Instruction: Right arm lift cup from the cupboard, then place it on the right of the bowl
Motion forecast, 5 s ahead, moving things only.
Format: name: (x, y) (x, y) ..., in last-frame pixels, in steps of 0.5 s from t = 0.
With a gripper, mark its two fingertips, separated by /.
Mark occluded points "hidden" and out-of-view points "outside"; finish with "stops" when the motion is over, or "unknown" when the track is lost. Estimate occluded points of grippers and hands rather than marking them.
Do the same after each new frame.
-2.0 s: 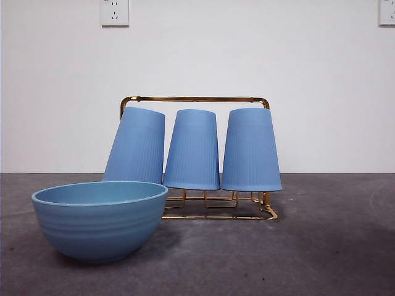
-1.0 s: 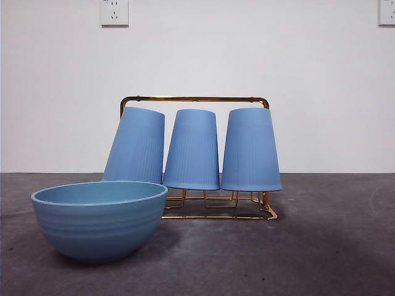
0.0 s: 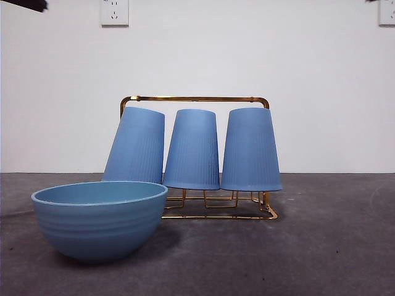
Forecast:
blue ribbed cup: (251, 150) (251, 150) (251, 150) (251, 150) (251, 150) (251, 150) (251, 150) (254, 150) (259, 75) (285, 49) (283, 99)
left gripper: (46, 10)/(48, 4) (71, 19)/(73, 13) (64, 41)/(84, 0) (63, 45)/(93, 0) (63, 45)/(94, 0) (63, 46)/(94, 0) (65, 46)/(95, 0) (64, 47)/(96, 0) (80, 84)/(118, 27) (102, 137)/(141, 76) (143, 135)/(165, 44)
right gripper: (368, 1)/(365, 0) (342, 16)/(339, 11) (344, 35)/(324, 1) (339, 46)/(304, 0) (311, 62)/(262, 16) (285, 84)/(233, 65) (278, 131)/(230, 125) (274, 131)/(234, 132) (285, 60)/(245, 54) (318, 35)/(273, 15) (323, 102)/(287, 51)

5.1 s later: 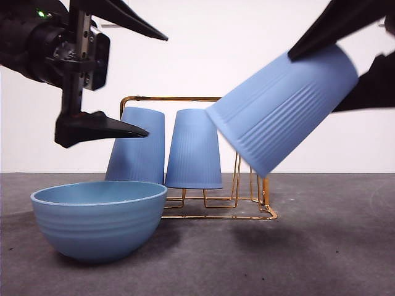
blue ribbed cup: (282, 107) (248, 104) (210, 110) (184, 89) (181, 108) (194, 126) (196, 157) (207, 188) (215, 194) stops
left gripper: (149, 134)/(168, 39) (187, 146)/(199, 41) (182, 118)/(190, 43) (177, 55)/(179, 47) (184, 76)/(188, 69) (207, 100)/(212, 95) (216, 138)/(222, 138) (223, 176)/(237, 178) (207, 171)/(265, 174) (170, 98)/(229, 83) (100, 42)/(150, 12)
right gripper: (323, 112)/(289, 57) (284, 119)/(261, 55) (248, 128)/(224, 65) (228, 116)/(204, 47) (267, 136)/(224, 56) (346, 97)/(290, 19) outside outside outside outside outside

